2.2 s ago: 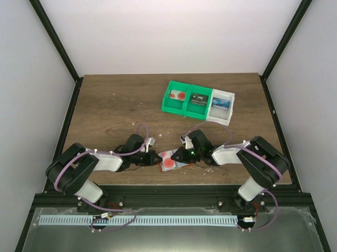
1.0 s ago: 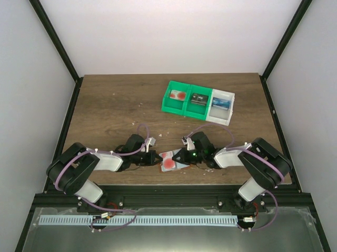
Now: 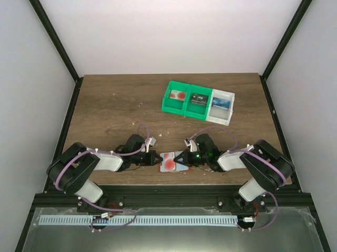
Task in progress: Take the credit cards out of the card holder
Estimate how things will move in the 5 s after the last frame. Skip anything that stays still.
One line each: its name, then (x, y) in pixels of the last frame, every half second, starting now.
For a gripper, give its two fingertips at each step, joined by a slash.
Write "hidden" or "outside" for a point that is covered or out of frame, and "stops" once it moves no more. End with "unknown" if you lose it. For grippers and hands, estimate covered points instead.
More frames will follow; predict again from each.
white card with red circles: (169, 161) (172, 161) (175, 161) (178, 160) (182, 157) (183, 152) (179, 150) (175, 158) (173, 163) stops
robot's left gripper: (163, 158)/(163, 158) (163, 158)/(163, 158) (163, 158)/(163, 158) (163, 158)/(163, 158) (163, 158)/(163, 158) (161, 158)/(164, 157) (160, 146)/(168, 147) (156, 148)/(162, 150) (160, 156)/(164, 158) (163, 158)/(166, 159) (166, 157)/(166, 157)
robot's right gripper: (174, 159)/(174, 159) (177, 159)/(177, 159) (180, 159)/(180, 159) (182, 157)/(182, 157) (187, 155)/(187, 155) (189, 149)/(189, 149) (184, 148)/(184, 148) (180, 155)/(180, 155) (178, 160)/(178, 160) stops

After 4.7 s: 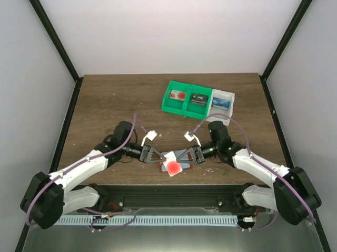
white card with red circles: (172, 164) (172, 157) (169, 140) (161, 128) (155, 121) (155, 123) (157, 124) (163, 118) (174, 98) (177, 90) (177, 92)
robot's left gripper: (165, 158)/(166, 158) (165, 153)/(165, 153) (162, 136)/(162, 136) (153, 128)/(153, 128) (147, 124)/(147, 124) (147, 124)/(147, 124) (149, 126)/(149, 126) (148, 128)/(153, 123) (143, 132)/(156, 134) (140, 134)/(155, 140) (139, 134)/(154, 140)
robot's right gripper: (177, 160)/(177, 160) (176, 154)/(177, 154) (182, 139)/(184, 142) (177, 136)/(180, 140) (168, 132)/(170, 136) (164, 128)/(165, 130) (164, 129)/(164, 129) (169, 123)/(169, 123) (182, 102)/(182, 102) (180, 91)/(180, 91) (179, 92)/(179, 92)

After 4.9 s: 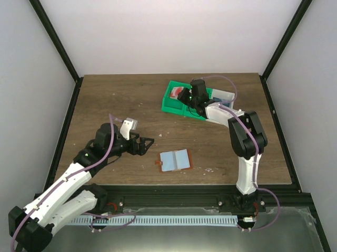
robot's left gripper: (139, 134)/(154, 139) (139, 133)/(153, 139) (138, 133)/(153, 139) (138, 134)/(153, 140) (138, 134)/(153, 140) (138, 134)/(153, 140) (138, 134)/(152, 140) (140, 137)/(154, 142) (152, 146)/(158, 147) (157, 156)/(163, 156) (158, 160)/(163, 158)
robot's right gripper: (179, 92)/(179, 92) (179, 92)/(179, 92) (178, 90)/(179, 91) (180, 91)/(180, 91) (181, 89)/(181, 89) (182, 89)/(182, 89) (180, 87)/(183, 90) (181, 82)/(186, 85) (186, 113)/(191, 115) (181, 144)/(186, 145) (171, 154)/(177, 155)

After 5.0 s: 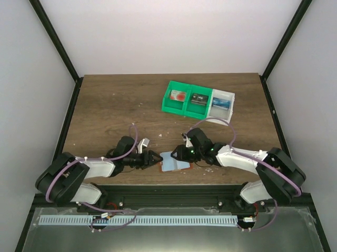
robot's left gripper: (158, 161)/(163, 158) (157, 159)/(161, 157) (155, 158)/(159, 156) (158, 157)/(163, 154) (160, 159)/(164, 157) (166, 158)/(166, 158) (170, 154)/(170, 154) (163, 147)/(166, 145) (163, 153)/(166, 151) (168, 153)/(169, 152) (172, 154)/(172, 154)
robot's right gripper: (171, 155)/(176, 156) (168, 157)/(174, 157) (172, 157)/(173, 157) (175, 161)/(175, 161) (174, 163)/(174, 163) (174, 165)/(174, 165) (175, 159)/(175, 159) (176, 153)/(176, 153) (175, 155)/(175, 155) stops

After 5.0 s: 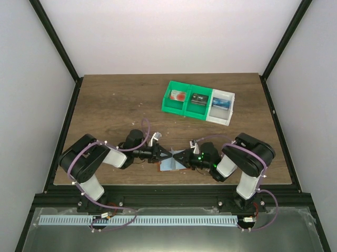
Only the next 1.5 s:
robot's left gripper: (172, 154)/(172, 154) (162, 149)/(167, 147) (142, 128)/(157, 127) (127, 118)/(142, 121)
robot's right gripper: (173, 155)/(174, 156) (174, 151)/(176, 153) (184, 128)/(197, 131) (203, 124)/(219, 127)

